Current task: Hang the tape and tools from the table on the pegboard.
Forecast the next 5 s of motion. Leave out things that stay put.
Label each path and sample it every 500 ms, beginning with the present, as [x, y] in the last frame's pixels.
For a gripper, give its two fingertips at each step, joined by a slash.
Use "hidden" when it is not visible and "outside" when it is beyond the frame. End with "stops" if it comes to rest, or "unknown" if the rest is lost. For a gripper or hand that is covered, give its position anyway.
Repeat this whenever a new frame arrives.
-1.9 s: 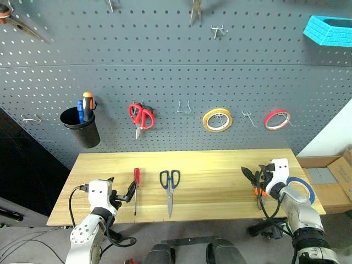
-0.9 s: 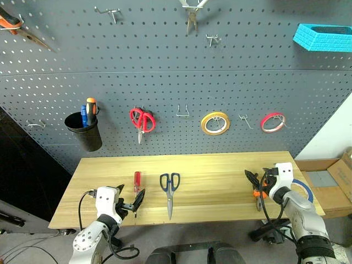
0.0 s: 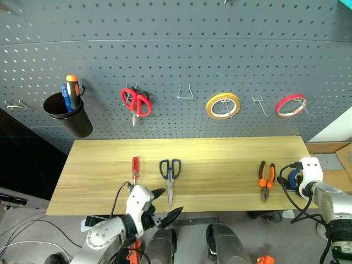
blue tape roll: [303, 180] [303, 177] [303, 177] [301, 176] [292, 168] [279, 150] [258, 129] [240, 124] [235, 120] [243, 120] [249, 113]
orange and black pliers: [266, 181] [266, 178] [267, 177] [267, 176] [268, 178] [258, 180] [248, 179] [248, 180] [253, 182] [259, 185] [262, 181]
blue-handled scissors: [170, 180] [169, 177] [168, 177] [168, 175] [169, 178] [164, 187] [159, 193] [160, 193] [164, 190] [168, 188] [168, 182]
red-handled screwdriver: [135, 177] [132, 175] [132, 174] [131, 173] [133, 175] [129, 188] hidden [127, 196] [131, 193] hidden [133, 179]
left gripper: [166, 189]/[183, 207] [205, 179]/[219, 205] [205, 181]/[219, 207] [200, 179]/[215, 204] [178, 159]/[194, 179] [184, 139]/[200, 160] [188, 137]/[204, 158] [180, 138]/[196, 158] [172, 139]/[190, 158] [169, 144]/[188, 162] [175, 165]/[193, 184]
right gripper: [277, 178]/[300, 176] [279, 177]/[300, 176] [278, 177]/[300, 175] [287, 176]/[294, 174] [276, 172]/[283, 169] [263, 151]/[270, 151] [241, 135]/[250, 135] [225, 133]/[234, 131] [221, 129]/[229, 127] [219, 139]/[236, 134] [240, 161]/[260, 157]

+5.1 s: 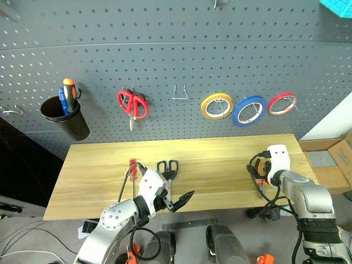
blue tape roll: [249, 111] [254, 108] [258, 105] [259, 104] [260, 106] [260, 105] [261, 110] [266, 111] [265, 111] [264, 111] [262, 110]
orange and black pliers: [262, 179] [266, 178] [267, 177] [267, 177] [267, 177] [237, 183] [191, 129] [179, 56] [181, 49] [187, 63] [191, 76]
red-handled screwdriver: [133, 179] [134, 177] [133, 175] [134, 174] [132, 174] [131, 175] [135, 174] stops
left gripper: [177, 171]/[195, 191] [177, 176]/[195, 195] [177, 177]/[195, 196] [176, 177]/[194, 197] [173, 177]/[192, 196] [151, 152]/[173, 168] [135, 141]/[160, 155] [139, 144]/[163, 156] [141, 144]/[166, 155] stops
right gripper: [247, 166]/[266, 163] [257, 170]/[274, 167] [259, 173]/[276, 171] [260, 175]/[275, 174] [263, 177]/[270, 177] [233, 186]/[240, 183] [186, 141]/[196, 131] [170, 75]/[187, 63] [171, 60]/[191, 50] [178, 73]/[196, 63] [184, 85]/[200, 75]

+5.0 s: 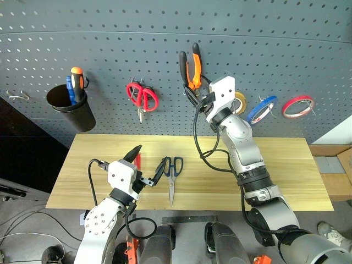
orange and black pliers: [191, 76] [187, 76] [181, 74] [186, 77] [194, 82] [194, 82] [194, 82] [195, 81] [195, 80] stops
left gripper: [142, 145]/[167, 156] [141, 146]/[166, 157] [140, 147]/[165, 158] [140, 147]/[165, 159] [143, 152]/[167, 163] [151, 165]/[172, 174] [158, 179]/[177, 185] [152, 179]/[174, 183] [158, 178]/[178, 179] [168, 178]/[177, 180] [170, 179]/[175, 180]
right gripper: [184, 85]/[200, 75] [181, 86]/[197, 76] [174, 84]/[190, 75] [177, 86]/[194, 80] [178, 105]/[202, 95] [179, 139]/[198, 125] [181, 173]/[194, 154] [185, 178]/[197, 159] [194, 189]/[203, 168] [196, 190]/[206, 170] [198, 188]/[208, 168]

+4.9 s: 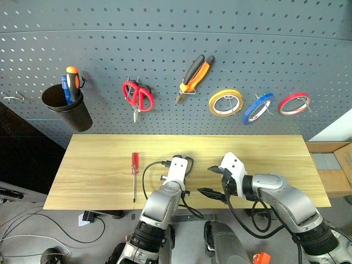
blue tape roll: [258, 109] [260, 108] [263, 109] [267, 111] [268, 113] [265, 114] [260, 114] [259, 113] [262, 110] [264, 108] [265, 106]
orange and black pliers: [195, 79] [195, 77] [199, 78] [202, 78] [205, 80] [202, 83] [198, 85] [196, 84] [199, 79] [200, 76] [200, 74]
blue-handled scissors: [178, 177] [159, 170] [150, 150] [140, 129] [137, 115] [141, 114] [141, 112] [143, 111] [142, 107] [141, 103] [140, 102]
left gripper: [174, 179]/[179, 180] [155, 177]/[159, 178] [146, 158]/[151, 160] [136, 139]/[142, 141] [133, 126]/[140, 129] [137, 126]/[144, 129] [139, 124]/[145, 126] [132, 132]/[146, 135] [121, 157]/[142, 160] [124, 166]/[146, 168] [127, 164]/[146, 165]
right gripper: [197, 189]/[207, 169] [198, 184]/[208, 164] [194, 167]/[205, 147] [191, 151]/[201, 131] [189, 141]/[199, 120] [189, 139]/[199, 118] [187, 138]/[198, 117] [186, 143]/[197, 122] [186, 158]/[195, 138] [185, 166]/[194, 146] [186, 168]/[195, 149]

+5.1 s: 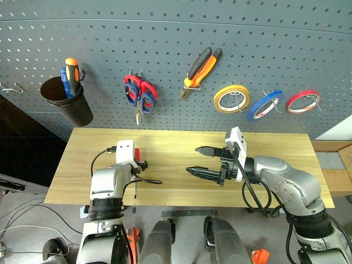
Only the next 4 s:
blue tape roll: [265, 106] [266, 106] [267, 112] [271, 121] [268, 124] [262, 122] [260, 120] stops
orange and black pliers: [200, 73] [200, 73] [205, 80] [213, 88] [211, 92] [203, 92] [201, 92] stops
blue-handled scissors: [140, 102] [137, 102] [145, 106] [157, 110] [158, 113] [150, 114] stops
red-handled screwdriver: [136, 168] [137, 170] [113, 130] [85, 73] [62, 34] [83, 58] [87, 102] [92, 102] [95, 102]
left gripper: [127, 163]/[146, 164] [134, 166]/[140, 166] [108, 126]/[118, 127] [77, 72]/[93, 73] [51, 33]/[69, 35] [75, 56]/[89, 57] [63, 76]/[93, 77] [97, 122]/[123, 125] [118, 149]/[141, 153]
right gripper: [186, 169]/[195, 150] [185, 170]/[195, 151] [178, 162]/[186, 140] [171, 151]/[176, 128] [164, 119]/[178, 99] [164, 113]/[179, 92] [163, 111]/[178, 89] [181, 140]/[192, 122] [191, 157]/[201, 142]

